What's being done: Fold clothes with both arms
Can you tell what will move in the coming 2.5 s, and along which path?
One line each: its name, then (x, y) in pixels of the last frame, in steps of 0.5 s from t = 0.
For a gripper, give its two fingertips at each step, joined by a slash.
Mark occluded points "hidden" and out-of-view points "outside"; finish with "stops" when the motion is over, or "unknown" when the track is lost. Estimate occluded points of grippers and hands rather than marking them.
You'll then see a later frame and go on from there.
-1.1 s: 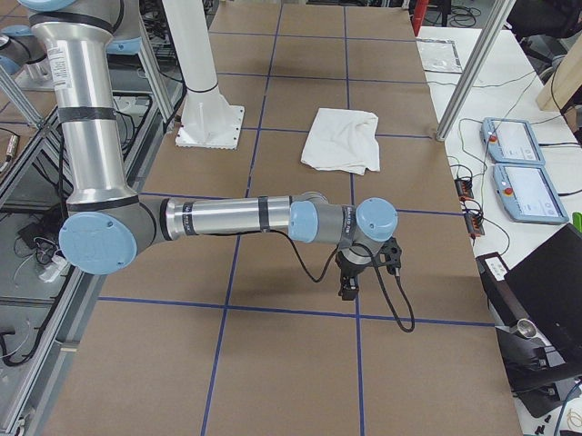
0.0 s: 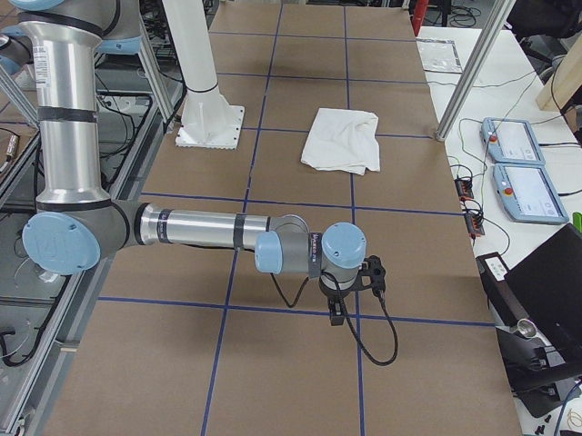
robot's right gripper: (329, 283)/(333, 316) (326, 279)/(326, 313) stops

